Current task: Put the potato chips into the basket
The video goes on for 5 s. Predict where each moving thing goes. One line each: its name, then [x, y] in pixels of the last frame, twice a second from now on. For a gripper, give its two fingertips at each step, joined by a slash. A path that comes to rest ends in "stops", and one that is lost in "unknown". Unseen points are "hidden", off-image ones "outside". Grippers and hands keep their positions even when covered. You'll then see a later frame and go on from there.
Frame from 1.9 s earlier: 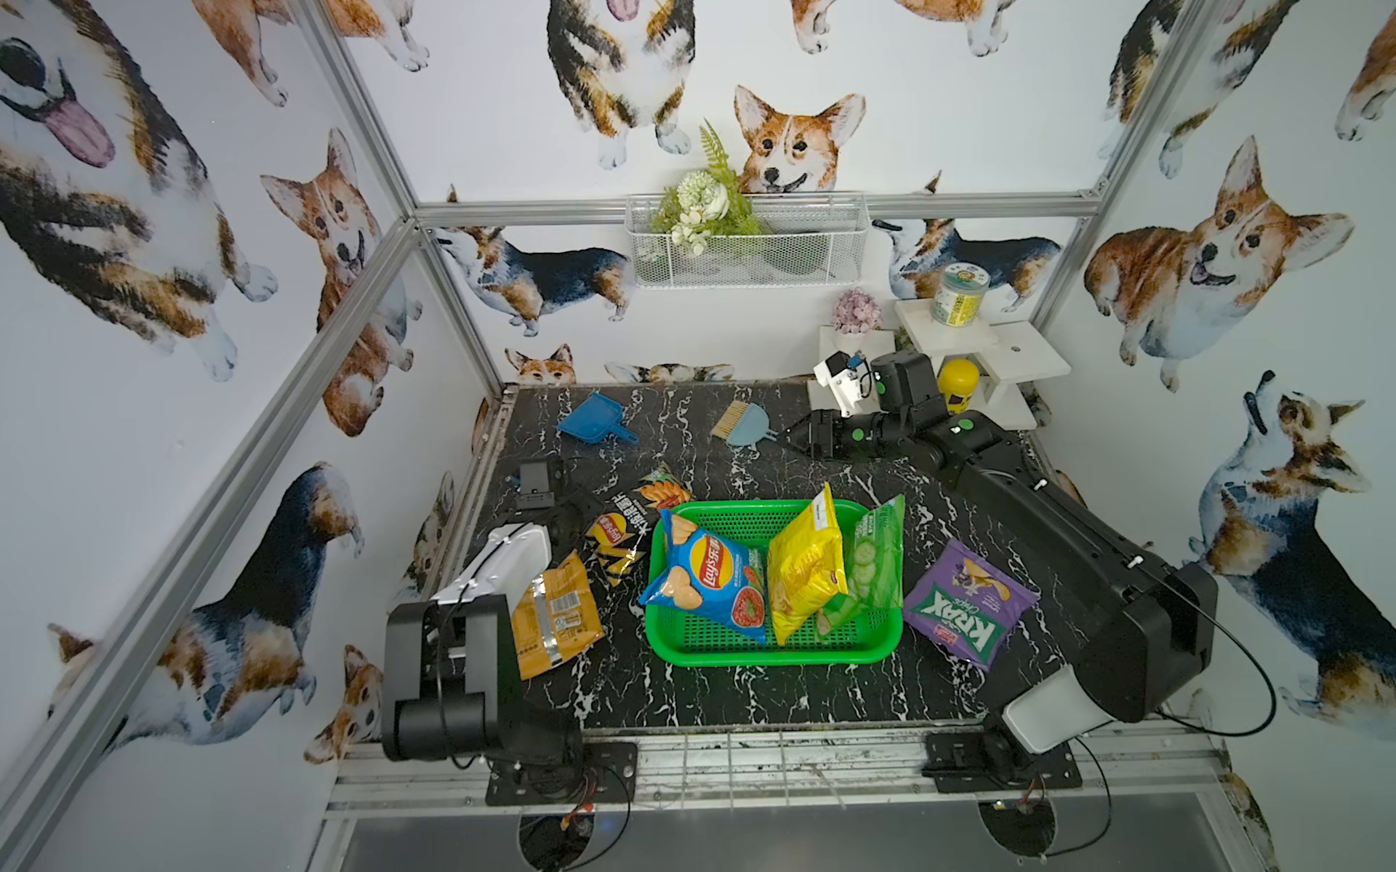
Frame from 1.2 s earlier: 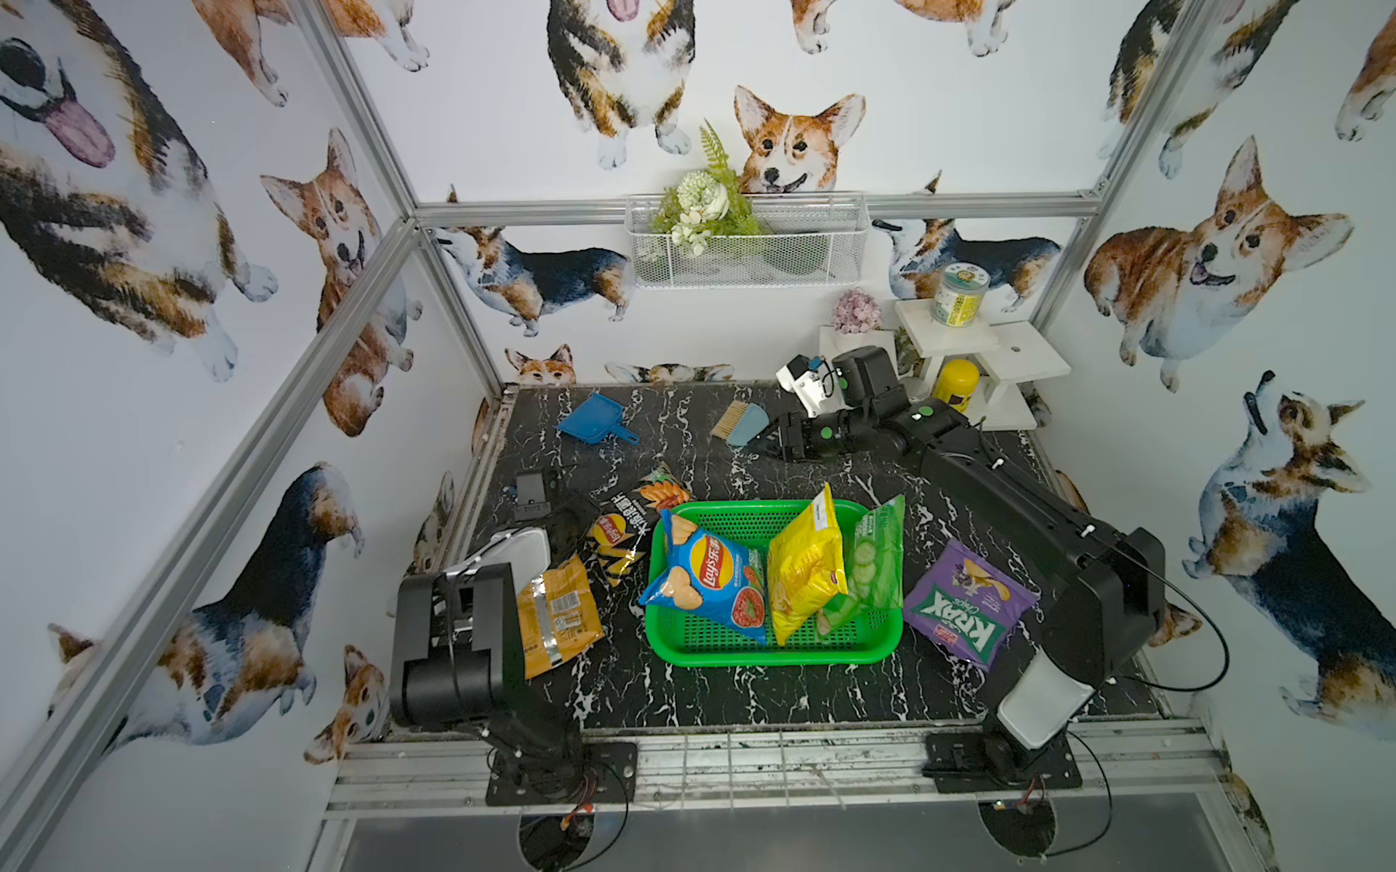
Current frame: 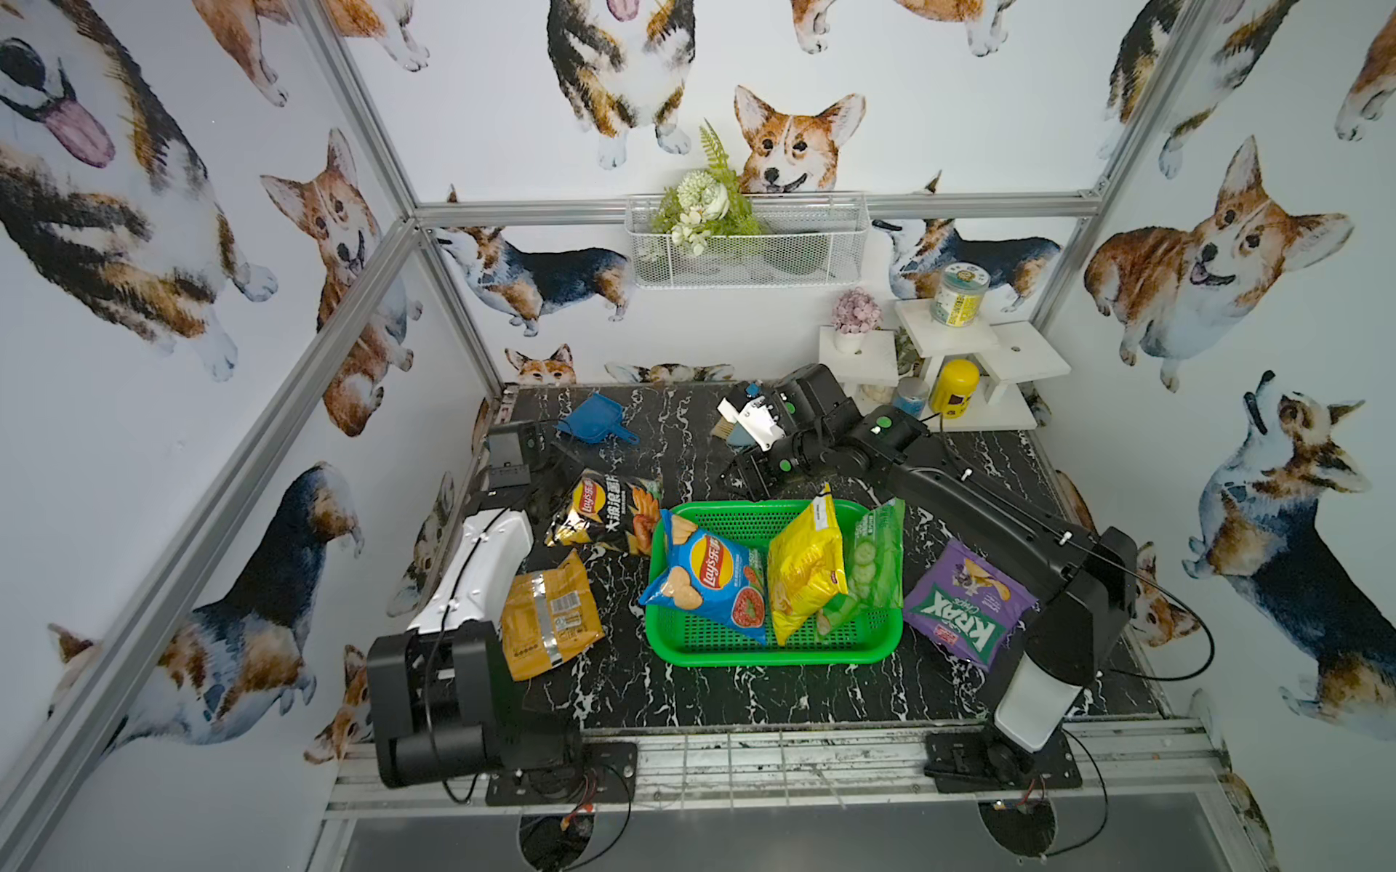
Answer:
black and yellow chip bag: [609, 512] [580, 523] [543, 556] [541, 580] [545, 586] [549, 586] [564, 570] [625, 553] [660, 562] [672, 570] [676, 573]
blue chip bag: [709, 578] [709, 578] [709, 578] [709, 578] [709, 578] [715, 578] [714, 565] [731, 562] stops
robot's left gripper: [572, 468]/[573, 466] [550, 456]/[551, 455] [514, 476]/[516, 474] [516, 504]/[518, 503] [521, 506]/[522, 505] [522, 509]/[524, 508] [533, 495]/[535, 494] [619, 475]/[621, 474] [647, 481]/[649, 480] [666, 500]/[679, 488] [624, 472]/[664, 434]
robot's right gripper: [717, 486]/[733, 475] [687, 513]/[703, 502] [650, 542]/[672, 531] [658, 559]/[681, 549] [665, 561]/[686, 551] [684, 556]/[685, 556] [712, 528]/[713, 527] [738, 532]/[739, 532] [761, 541]/[762, 541] [762, 530]/[762, 530] [764, 500]/[780, 499]

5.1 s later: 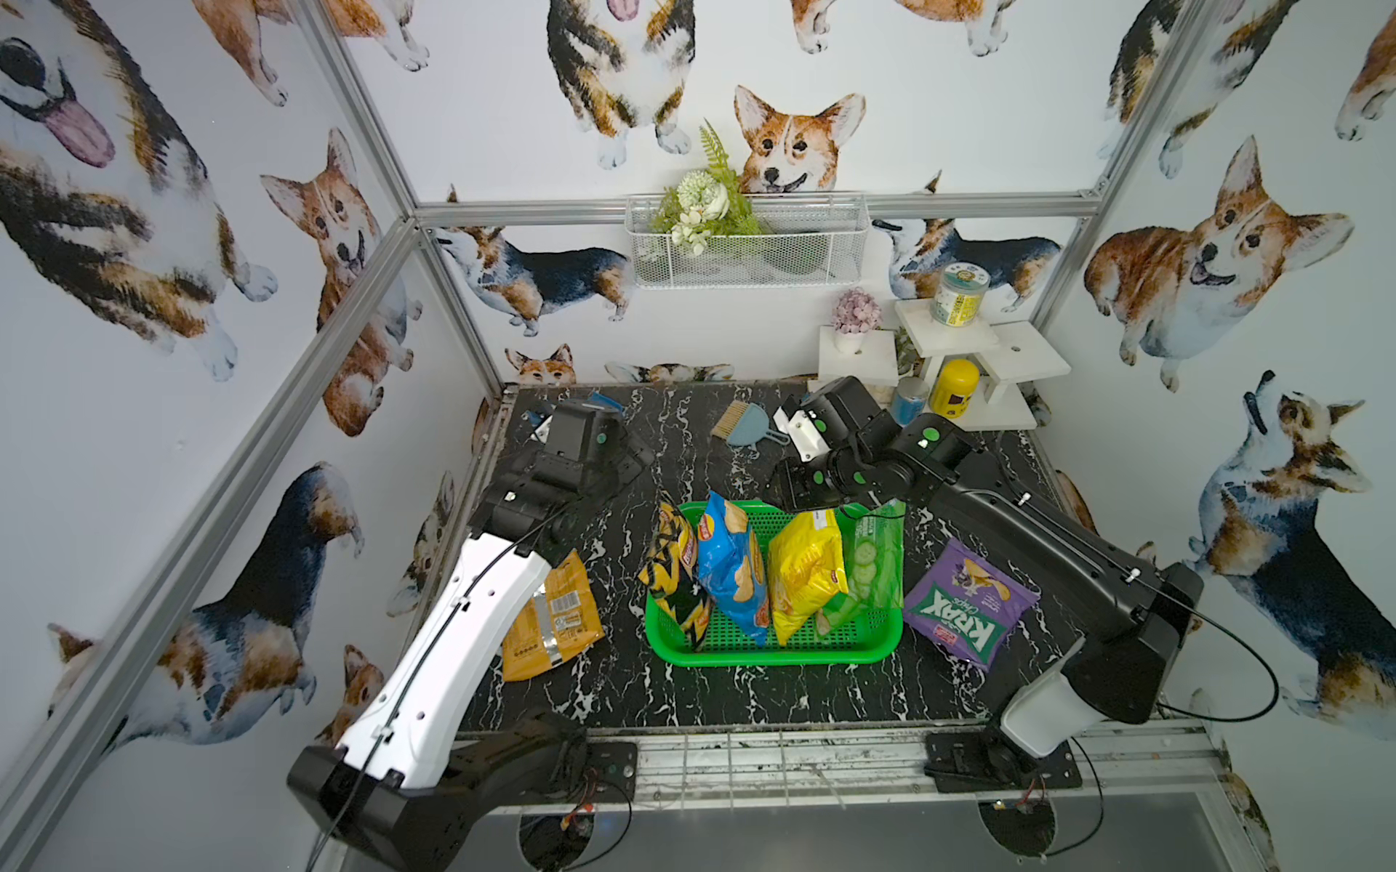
orange chip bag: [550, 617] [550, 617] [550, 617] [549, 615] [548, 613] [546, 609] [543, 604] hidden hidden [765, 391] [782, 447]
robot's left gripper: [595, 483]/[634, 443] [561, 591]/[597, 551] [586, 650]/[613, 608] [605, 658]/[623, 611] [595, 659]/[605, 614] [580, 657]/[585, 625] [565, 593]/[566, 591] [559, 475]/[560, 473] [657, 372]/[659, 371] [766, 396]/[768, 396] [781, 441]/[783, 441]
robot's right gripper: [764, 496]/[781, 495] [758, 477]/[777, 475] [754, 479]/[773, 477] [738, 460]/[756, 458] [748, 463]/[767, 461] [752, 458]/[771, 456] [759, 463]/[778, 461] [765, 458]/[782, 456] [793, 436]/[809, 436] [839, 429]/[855, 431] [847, 439]/[864, 442]

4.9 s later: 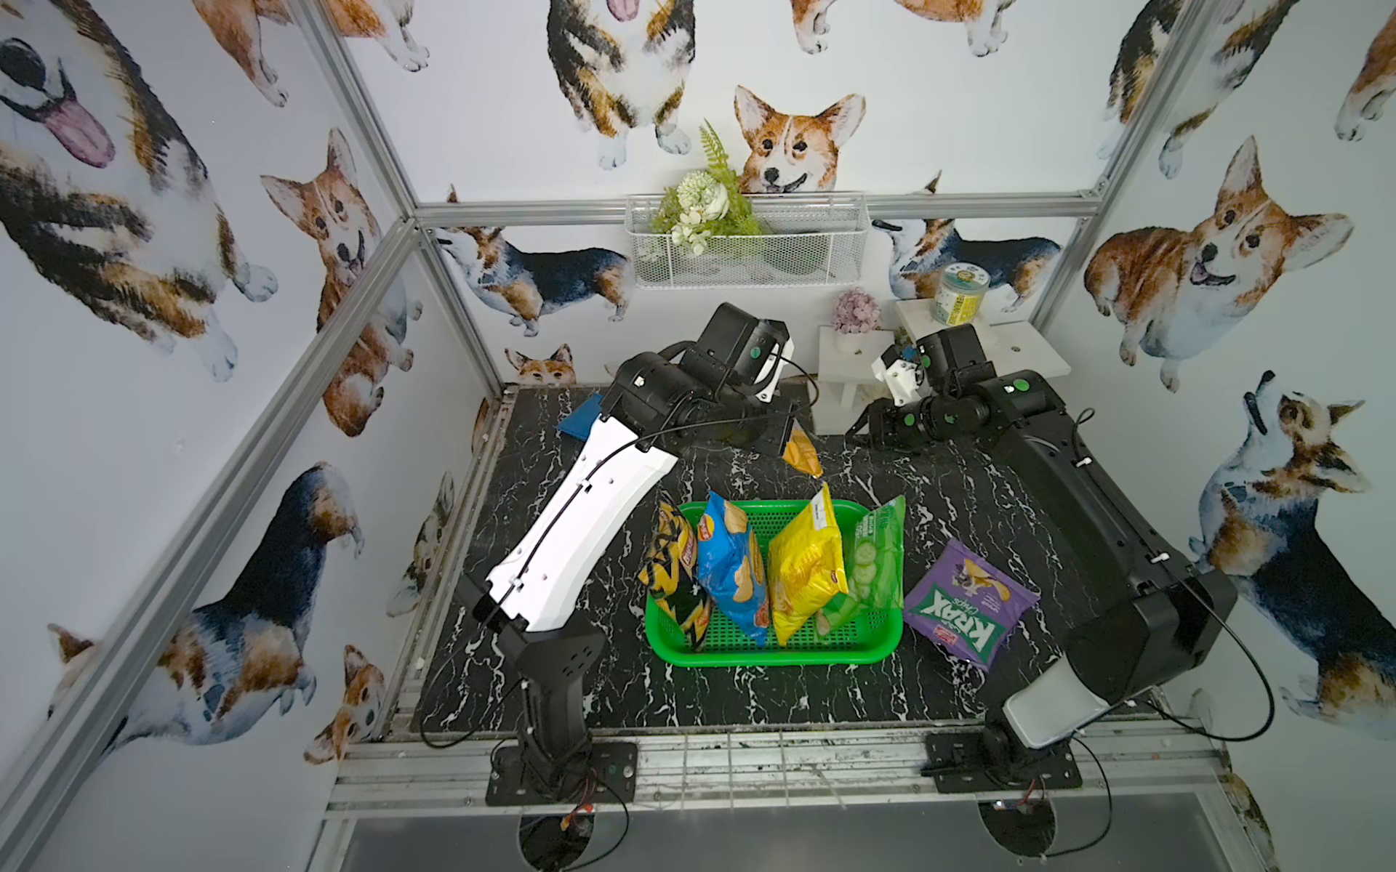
orange chip bag: [785, 440] [770, 473] [787, 519] [787, 529] [776, 551] [773, 554] [771, 554] [774, 544] [772, 532] stops
robot's left gripper: [781, 430]/[783, 430] [758, 451]/[760, 452] [766, 496]/[768, 496] [765, 504]/[766, 504] [749, 531]/[750, 531] [797, 539]/[798, 540] [792, 550]/[794, 551] [798, 531]/[800, 532] [749, 448]/[797, 453] [768, 415]/[815, 417] [751, 397]/[794, 395]
robot's right gripper: [847, 439]/[863, 441] [847, 443]/[863, 447] [849, 446]/[866, 449] [851, 453]/[868, 456] [848, 449]/[864, 452] [858, 460]/[874, 463] [862, 463]/[879, 466] [867, 464]/[885, 467] [884, 453]/[912, 460] [959, 486]/[986, 506] [957, 509]/[982, 521]

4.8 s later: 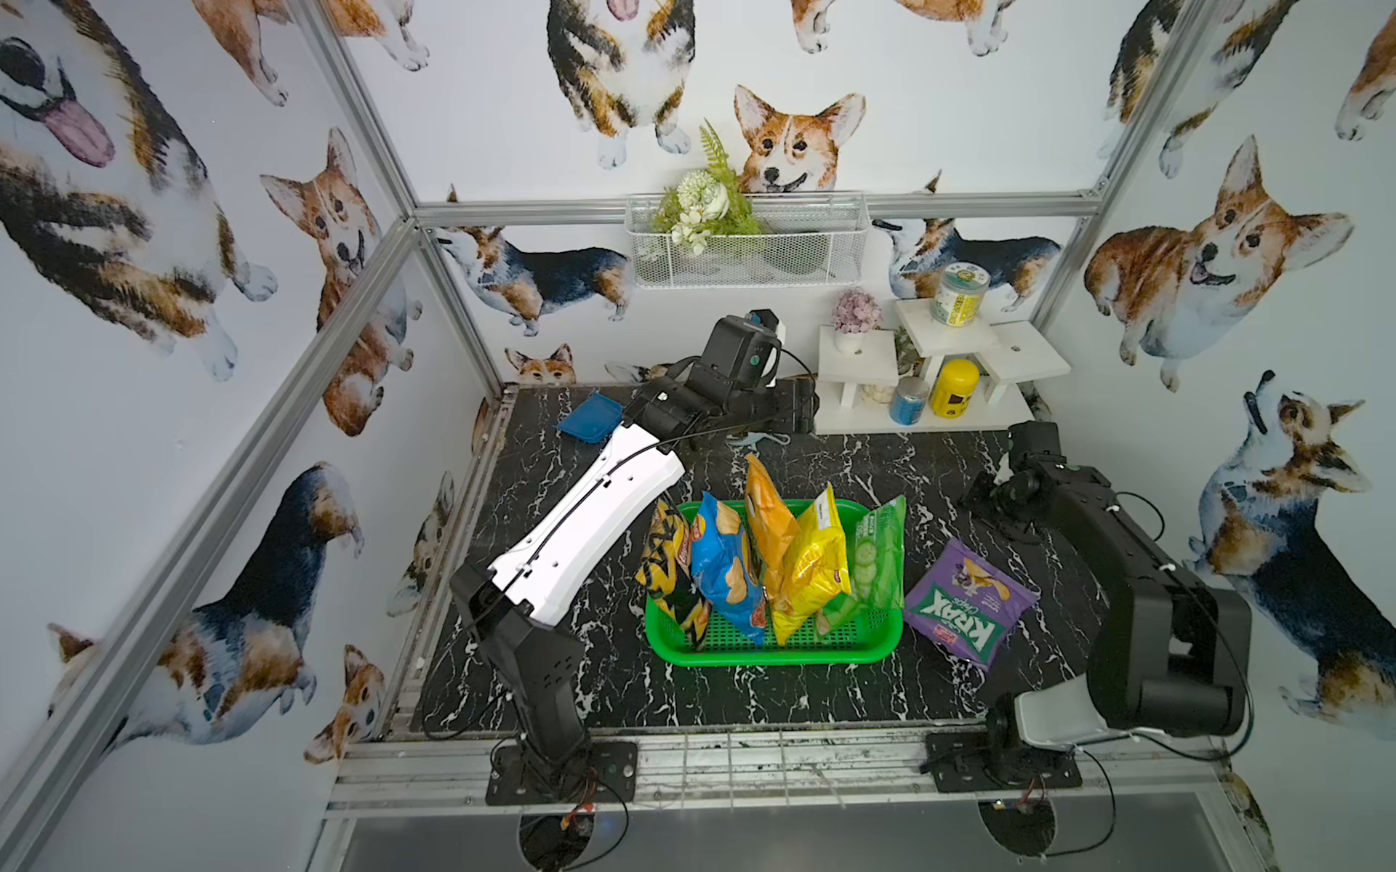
purple Krax chip bag: [968, 604] [968, 604] [968, 604] [967, 606] [964, 597] [955, 543] [938, 453] [915, 434] [893, 415] [877, 404] [872, 405]
robot's left gripper: [770, 402]/[815, 402] [734, 388]/[774, 382] [733, 391]/[772, 385] [728, 404]/[767, 396] [729, 397]/[768, 389] [755, 396]/[793, 390] [791, 401]/[828, 400] [798, 400]/[837, 409] [811, 412]/[852, 424] [822, 416]/[865, 430] [829, 405]/[869, 415]
robot's right gripper: [956, 505]/[981, 521] [930, 518]/[955, 523] [936, 539]/[960, 542] [943, 552]/[963, 554] [952, 546]/[953, 546] [958, 477]/[959, 477] [979, 396]/[980, 397] [947, 344]/[948, 344] [900, 338]/[901, 338] [889, 324]/[890, 325] [877, 314]/[878, 315]

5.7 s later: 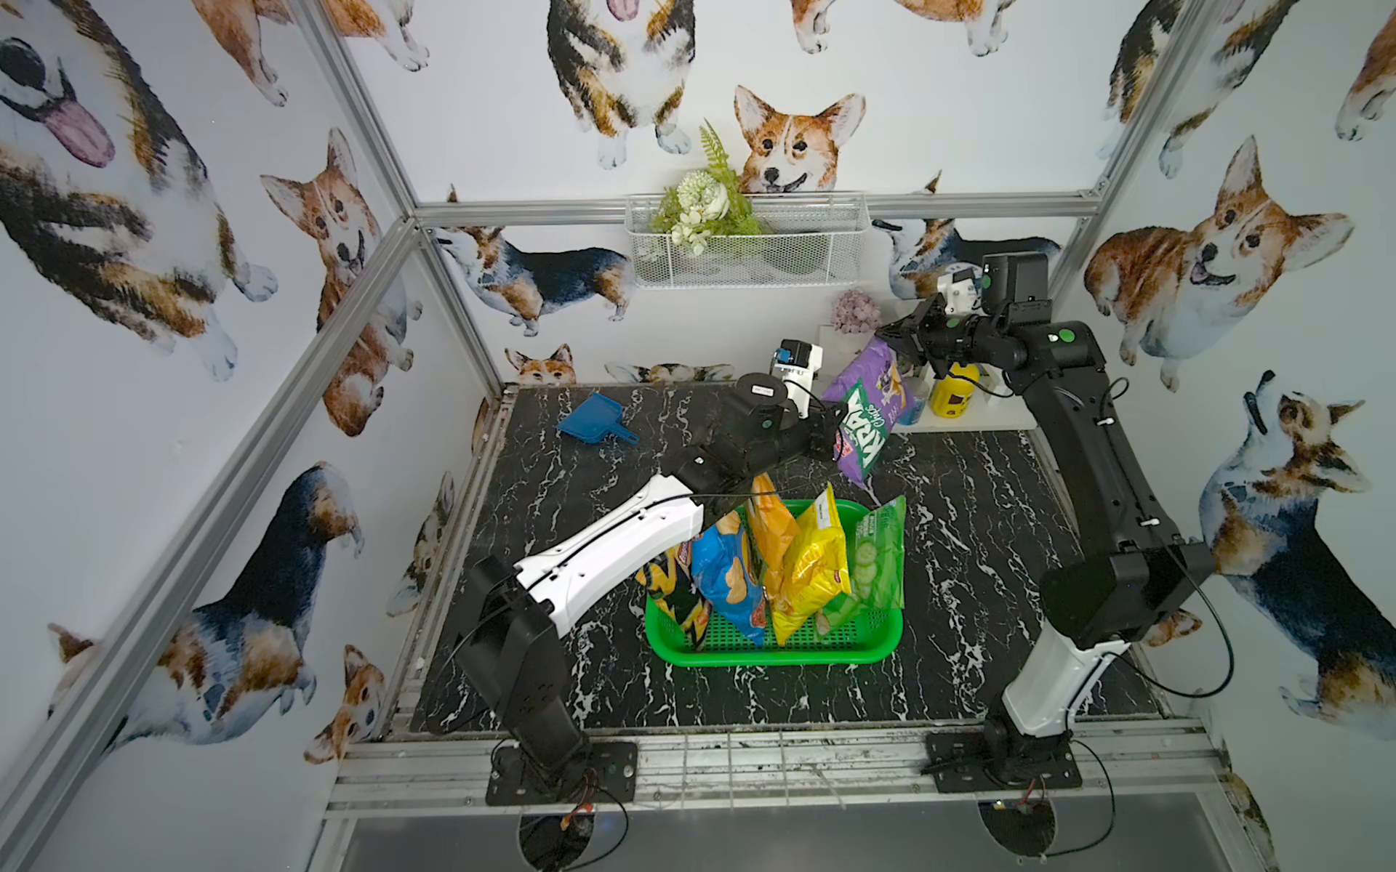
purple Krax chip bag: [866, 408] [833, 386] [751, 425] [774, 445] [808, 446] [830, 431] [831, 427] [816, 441] [812, 443] [814, 432] [851, 403]
robot's left gripper: [843, 405]/[845, 406] [821, 379]/[822, 379] [736, 410]/[738, 410] [768, 424]/[769, 423] [798, 430]/[800, 429] [809, 404]/[810, 403] [810, 402]/[811, 401] [802, 417]/[803, 416] [796, 413]/[796, 412] [774, 415]/[777, 409] [760, 394]/[779, 377]
robot's right gripper: [876, 333]/[877, 334] [881, 332]/[901, 349] [852, 367]/[877, 377] [854, 415]/[879, 418] [878, 414]/[905, 424] [894, 401]/[893, 420] [881, 401]/[879, 415] [862, 414]/[861, 428] [852, 416]/[847, 427] [860, 413]/[858, 416] [891, 382]/[891, 383]

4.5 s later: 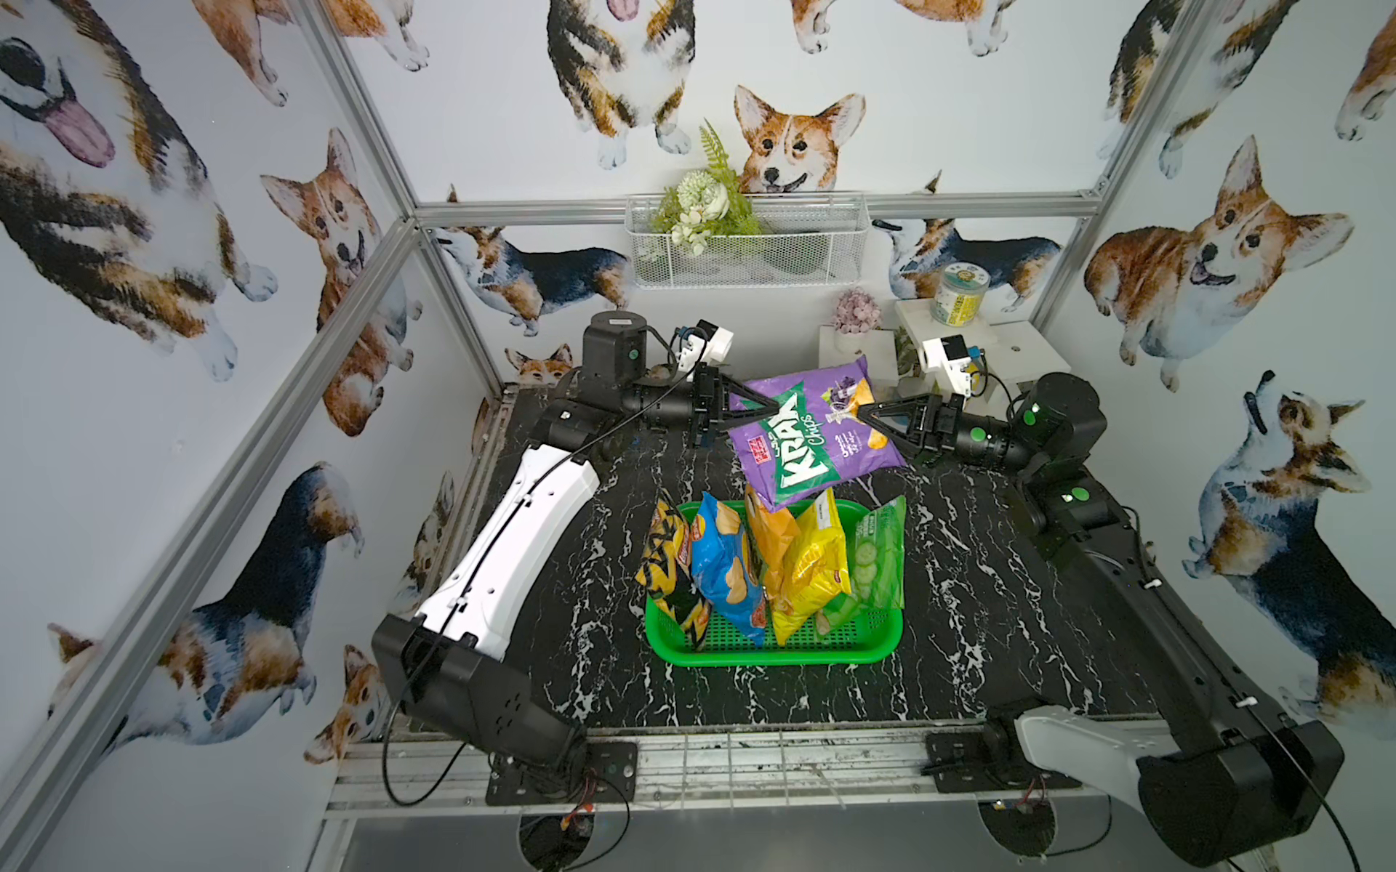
purple Krax chip bag: [814, 432] [851, 403] [911, 452] [933, 471] [923, 488] [880, 513] [858, 528] [841, 535] stops
robot's left gripper: [774, 415]/[777, 409] [760, 394]/[779, 377] [811, 476]/[846, 488] [831, 518]/[864, 534] [813, 543]/[832, 553] [781, 543]/[793, 548] [778, 531]/[797, 538] [722, 470]/[757, 470] [699, 459]/[734, 456] [635, 418]/[694, 399] [542, 381]/[609, 367]
robot's right gripper: [860, 413]/[858, 416] [891, 382]/[891, 383] [939, 424]/[940, 424] [955, 448]/[957, 448] [942, 461]/[944, 461] [885, 485]/[886, 485] [859, 496]/[861, 496] [824, 509]/[825, 509] [819, 530]/[820, 530] [819, 436]/[871, 441] [895, 376]/[958, 375]

